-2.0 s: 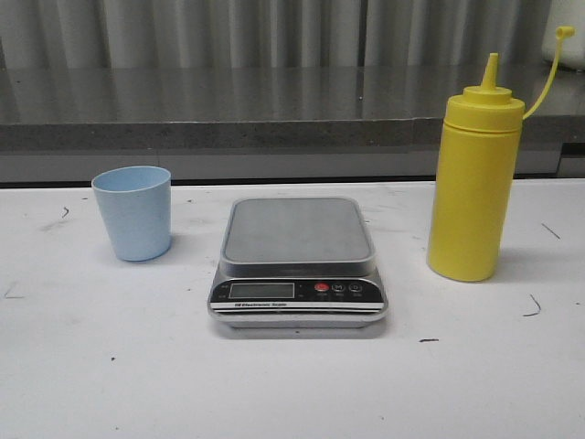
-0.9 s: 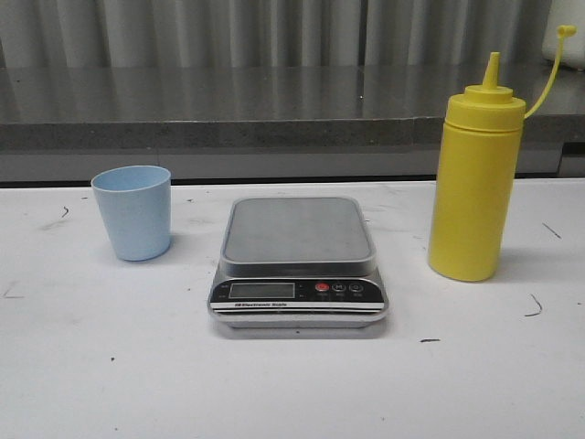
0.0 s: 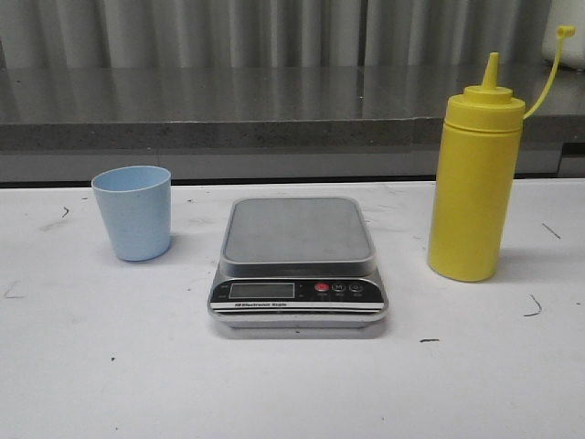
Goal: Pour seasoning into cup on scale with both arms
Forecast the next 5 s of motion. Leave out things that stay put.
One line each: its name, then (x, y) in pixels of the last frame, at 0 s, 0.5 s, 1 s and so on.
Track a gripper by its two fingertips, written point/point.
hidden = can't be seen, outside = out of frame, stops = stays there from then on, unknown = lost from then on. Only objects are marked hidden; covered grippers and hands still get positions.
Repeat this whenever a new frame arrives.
light blue cup: (133, 213) (133, 213) (133, 213) (133, 213) (133, 213) (135, 213) (154, 175) (194, 112) (272, 140) (294, 176) (294, 179)
robot's left gripper: outside outside outside outside/(37, 131) (68, 178)/(116, 183) (99, 202)/(122, 204) (113, 197)/(115, 197) (165, 98)/(166, 99) (260, 142)/(262, 142) (269, 167)/(272, 167) (246, 131)/(284, 132)

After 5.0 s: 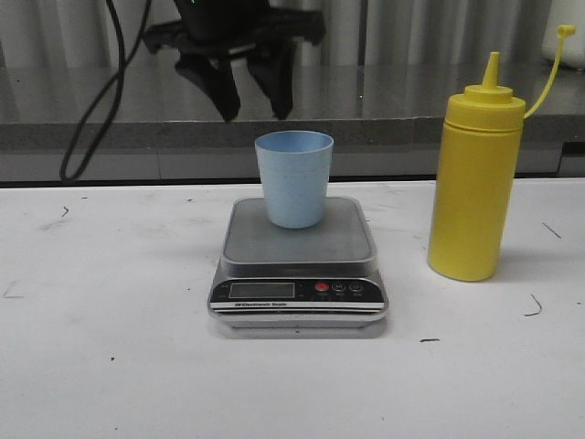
robot's left gripper: (246, 130)/(284, 130) outside outside outside stops
robot's right gripper: outside outside outside outside outside outside (543, 187)/outside (501, 167)/(578, 161) (459, 190)/(530, 183) (426, 190)/(490, 186) (417, 190)/(464, 188)

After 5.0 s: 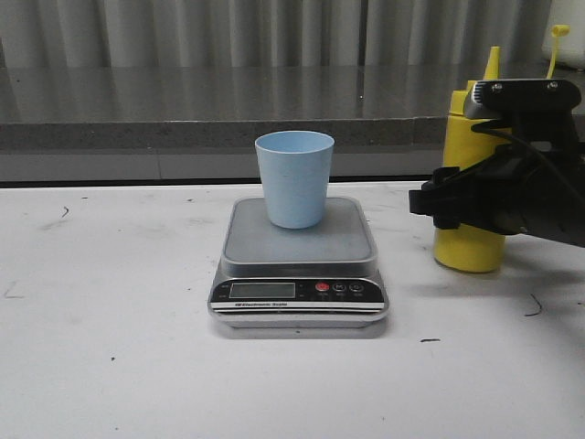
yellow squeeze bottle: (479, 171) (483, 108) (459, 76) (449, 88) (443, 73) (444, 51) (477, 43) (503, 59) (519, 111) (513, 152) (502, 160)
robot's right gripper: (417, 190)/(464, 188) (420, 144)/(469, 136) (425, 110)/(451, 77) (446, 129)/(442, 87) (452, 84)/(435, 41) (442, 76)/(427, 32) (449, 104)/(481, 64) (497, 76)/(547, 54) (485, 144)/(527, 133) (452, 174)/(492, 166) (439, 177)/(483, 169)

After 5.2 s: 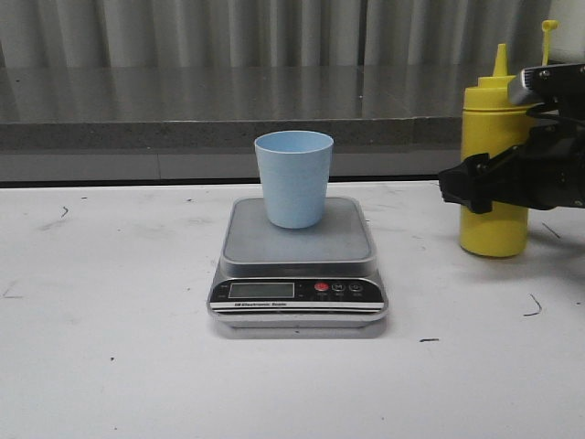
yellow squeeze bottle: (497, 163) (510, 168) stops
robot's right gripper: (439, 179)/(486, 170) (455, 179)/(506, 172) (517, 196)/(582, 193) outside outside stops

